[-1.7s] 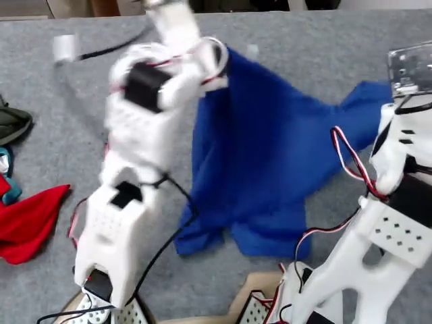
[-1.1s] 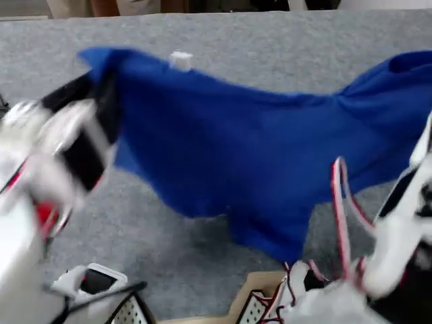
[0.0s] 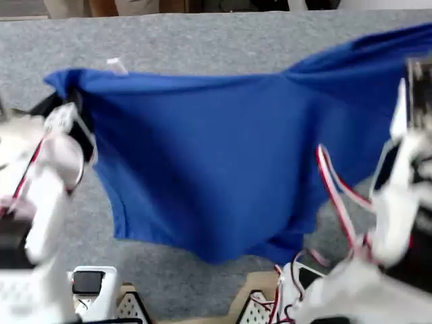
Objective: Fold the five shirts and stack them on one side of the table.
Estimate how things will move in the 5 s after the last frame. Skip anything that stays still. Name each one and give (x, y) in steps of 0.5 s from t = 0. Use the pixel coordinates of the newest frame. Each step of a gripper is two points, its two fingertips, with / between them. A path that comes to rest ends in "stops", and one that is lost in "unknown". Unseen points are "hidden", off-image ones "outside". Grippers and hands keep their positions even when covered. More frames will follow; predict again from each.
blue T-shirt with white print: (233, 145) (219, 146) (206, 147) (206, 130) (206, 135) (208, 162) (210, 169) (211, 174) (211, 178) stops
left gripper: (76, 86)/(69, 86) (98, 78)/(92, 78) (120, 69)/(115, 70) (115, 39)/(109, 40) (109, 49)/(104, 50) (108, 93)/(103, 94) (106, 121)/(101, 122) (106, 149)/(100, 149) (106, 171)/(101, 171) (110, 170)/(100, 172) (117, 156)/(97, 160)
right gripper: (424, 71)/(429, 74) (374, 65)/(379, 68) (324, 59)/(329, 61) (309, 32)/(315, 34) (305, 39)/(311, 40) (301, 91)/(306, 92) (309, 112)/(314, 113) (309, 153)/(315, 154) (309, 198)/(314, 200) (310, 217)/(317, 216) (311, 221)/(321, 216)

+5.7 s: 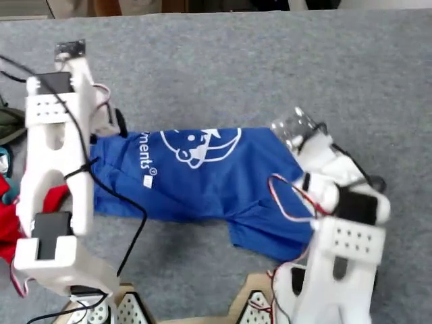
left gripper: (126, 137)/(93, 143) (121, 158)/(96, 162) (116, 178)/(98, 181) (103, 190)/(97, 191) (100, 205)/(94, 206) (108, 197)/(96, 199) (125, 158)/(96, 167) (120, 143)/(96, 151) (110, 134)/(96, 139) (103, 132)/(97, 135) (107, 159)/(100, 161)
right gripper: (312, 226)/(327, 216) (309, 217)/(323, 207) (306, 208)/(318, 199) (305, 206)/(317, 197) (305, 206)/(317, 197) (305, 201)/(317, 192) (304, 188)/(315, 181) (303, 184)/(314, 176) (303, 181)/(313, 174) (301, 184)/(311, 178) (295, 212)/(304, 206)

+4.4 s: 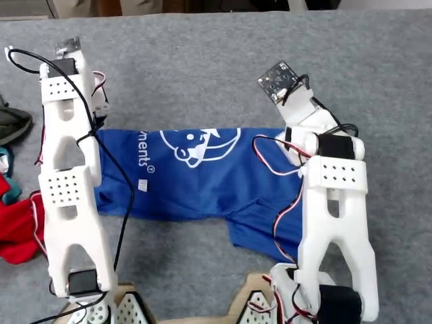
left gripper: (103, 126)/(96, 130) (106, 153)/(100, 156) (96, 183)/(90, 184) (83, 206)/(76, 209) (77, 215)/(70, 219) stops
right gripper: (302, 179)/(312, 172) (297, 206)/(305, 201) (282, 219)/(290, 214) (260, 208)/(267, 204) (257, 211)/(264, 207) (265, 219)/(271, 215) (263, 216)/(269, 213) (264, 217)/(269, 214) (266, 224)/(271, 221) (272, 235)/(278, 230) (276, 241)/(281, 236)

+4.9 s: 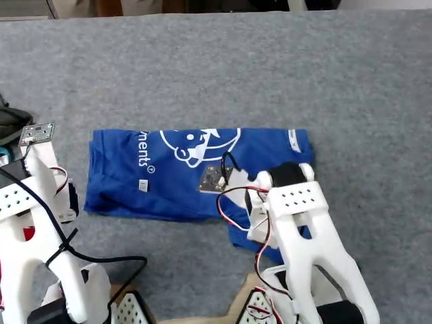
blue T-shirt with white print: (210, 182) (210, 182) (210, 182) (210, 182) (210, 183) (210, 183) (210, 183) (211, 182) (209, 163) stops
left gripper: (78, 215)/(70, 219) (78, 215)/(70, 219) (78, 215)/(70, 219) (79, 212)/(72, 216) (87, 197)/(79, 201) (95, 182)/(87, 185) (104, 168)/(96, 170) (119, 157)/(112, 159) (123, 132)/(117, 134) (118, 126)/(112, 128) (110, 122)/(104, 123)
right gripper: (277, 242)/(281, 237) (275, 238)/(280, 234) (273, 234)/(278, 230) (271, 229)/(277, 225) (271, 215)/(277, 210) (271, 200)/(277, 196) (273, 184)/(278, 180) (278, 159)/(284, 156) (282, 140)/(288, 138) (297, 126)/(302, 123) (300, 138)/(305, 135)

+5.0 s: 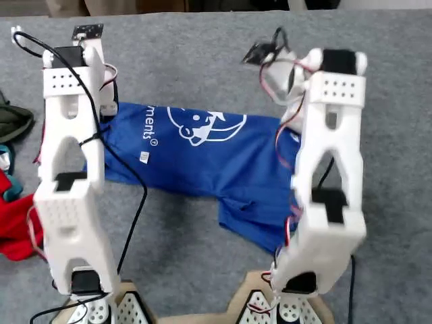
left gripper: (110, 122)/(104, 123) (92, 161)/(86, 165) (74, 201)/(67, 208) (69, 210)/(62, 217) stops
right gripper: (300, 138)/(305, 135) (286, 174)/(291, 170) (273, 209)/(277, 204) (270, 218)/(274, 213) (273, 213)/(278, 208) (269, 222)/(273, 217) (267, 227)/(271, 222) (259, 228)/(263, 223) (252, 241)/(256, 236) (261, 253)/(265, 248) (269, 244)/(274, 239)

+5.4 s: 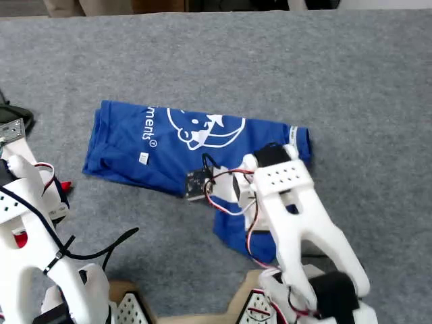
blue T-shirt with white print: (207, 166) (207, 166) (207, 165) (210, 161) (210, 153) stops
left gripper: (68, 211)/(61, 217) (100, 171)/(94, 175) (128, 139)/(122, 140) (137, 134)/(131, 135) (130, 129)/(124, 131) (117, 142)/(111, 144) (105, 155)/(99, 157) (95, 191)/(86, 193) (94, 208)/(85, 210) (94, 212)/(85, 213) (95, 213)/(86, 215)
right gripper: (267, 232)/(271, 227) (273, 190)/(277, 186) (280, 153)/(285, 150) (294, 137)/(299, 134) (302, 132)/(307, 129) (291, 156)/(296, 153) (280, 180)/(286, 176) (276, 213)/(280, 208) (271, 234)/(275, 229) (270, 238)/(275, 233) (271, 239)/(275, 234)

